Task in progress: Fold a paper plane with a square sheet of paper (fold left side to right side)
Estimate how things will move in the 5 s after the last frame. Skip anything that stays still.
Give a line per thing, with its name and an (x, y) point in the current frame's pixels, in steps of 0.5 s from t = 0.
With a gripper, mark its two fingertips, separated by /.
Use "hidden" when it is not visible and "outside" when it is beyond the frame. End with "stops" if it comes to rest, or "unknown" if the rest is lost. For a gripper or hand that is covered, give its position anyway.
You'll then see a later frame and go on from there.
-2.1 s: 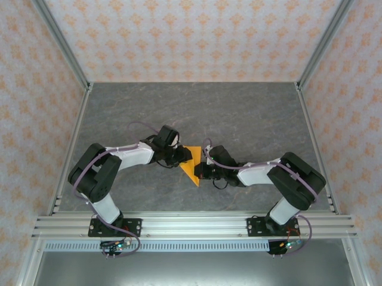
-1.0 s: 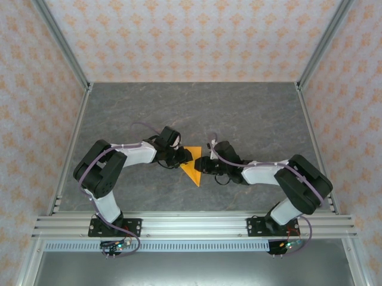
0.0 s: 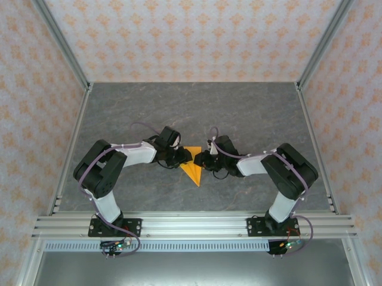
robot's left gripper: (187, 163)/(191, 161) (187, 163)/(191, 161) (187, 163)/(191, 161) (187, 163)/(191, 161) (187, 163)/(191, 161) (187, 163)/(191, 161) (190, 155)/(193, 153) (198, 154)/(200, 152) (195, 156)/(197, 155) (193, 157)/(196, 156) (192, 159)/(194, 158)

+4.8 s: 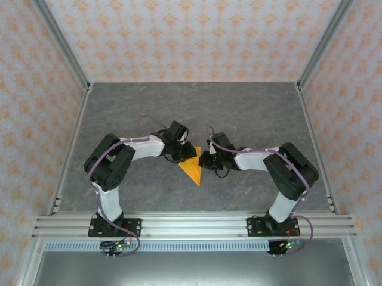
robot's right gripper: (200, 163)/(200, 163) (201, 161)/(204, 161) (192, 167)/(195, 168) (192, 172)/(195, 173) (193, 175)/(196, 175) (194, 176)/(197, 176) (197, 180)/(198, 180) (202, 186)/(203, 186) (199, 179)/(200, 179) stops

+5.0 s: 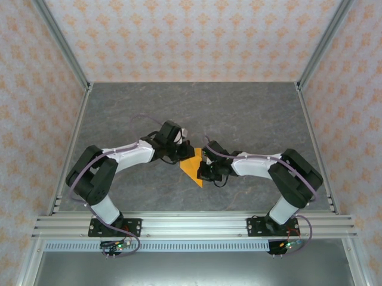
orange paper sheet: (192, 163) (192, 163) (193, 163) (193, 163) (193, 163) (194, 163) (194, 163) (194, 163) (195, 154) (194, 133) (196, 134)
robot's left gripper: (194, 155)/(195, 155) (197, 166)/(197, 166) (196, 167)/(196, 167) (189, 152)/(189, 152) (185, 144)/(186, 144) (171, 134)/(174, 132) (185, 153)/(189, 152) (193, 154)/(198, 152) (197, 142)/(197, 142) (195, 119)/(195, 119) (197, 121)/(197, 121)
robot's right gripper: (200, 177)/(200, 178) (200, 177)/(200, 177) (200, 178)/(200, 178) (200, 178)/(200, 178) (200, 178)/(200, 178) (199, 175)/(202, 176) (208, 158)/(218, 160) (212, 158)/(222, 160) (214, 157)/(225, 166) (205, 148)/(210, 154) (199, 144)/(201, 147)

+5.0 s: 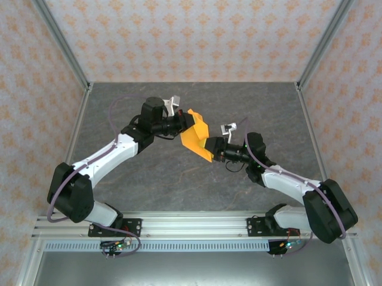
orange paper sheet: (196, 134) (198, 138) (201, 145) (203, 151) (204, 159) (203, 162) (202, 162) (201, 162) (199, 162) (197, 162) (195, 163)
robot's left gripper: (197, 121)/(197, 121) (191, 125)/(196, 123) (157, 129)/(169, 126) (129, 133)/(144, 128) (129, 136)/(145, 130) (155, 147)/(169, 141) (188, 156)/(199, 151) (199, 153)/(201, 152) (190, 152)/(191, 152) stops
robot's right gripper: (199, 144)/(201, 147) (203, 148)/(203, 149) (207, 156)/(207, 156) (210, 157)/(210, 157) (206, 171)/(209, 166) (201, 172)/(219, 160) (222, 152)/(236, 159) (219, 153)/(233, 158) (208, 156)/(218, 159) (199, 151)/(206, 154) (201, 154)/(203, 155)

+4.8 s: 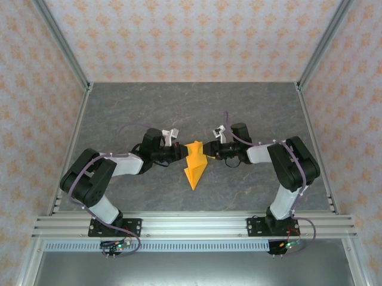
orange paper sheet: (196, 163) (194, 164) (193, 166) (191, 167) (189, 167) (190, 168) (191, 168) (192, 169) (196, 169) (200, 169) (201, 167)
robot's left gripper: (191, 152)/(191, 152) (190, 154)/(190, 154) (174, 151)/(183, 150) (175, 174)/(185, 176) (188, 175)/(200, 180) (185, 179)/(197, 184) (186, 179)/(194, 183) (187, 180)/(192, 183) (191, 181)/(192, 181) (200, 182)/(201, 183) (201, 181)/(202, 181)
robot's right gripper: (199, 152)/(203, 153) (203, 157)/(203, 157) (206, 162)/(206, 162) (199, 159)/(199, 159) (198, 161)/(198, 161) (199, 161)/(199, 161) (198, 162)/(198, 162) (198, 162)/(198, 162) (205, 145)/(214, 149) (222, 158)/(234, 163) (220, 167)/(228, 172)

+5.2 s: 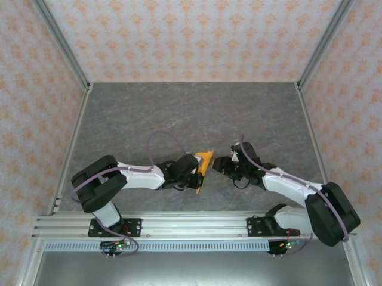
robot's left gripper: (200, 180)/(202, 181) (200, 180)/(201, 180) (200, 180)/(201, 180) (199, 180)/(201, 180) (199, 179)/(202, 179) (189, 172)/(197, 172) (191, 167)/(195, 166) (195, 168)/(199, 167) stops
robot's right gripper: (214, 166)/(221, 169) (204, 165)/(210, 169) (201, 164)/(206, 168) (201, 165)/(206, 168) (201, 165)/(207, 168) (201, 165)/(207, 168) (201, 165)/(207, 168) (201, 165)/(207, 168) (201, 165)/(207, 168) (200, 164)/(207, 167) (202, 155)/(211, 160)

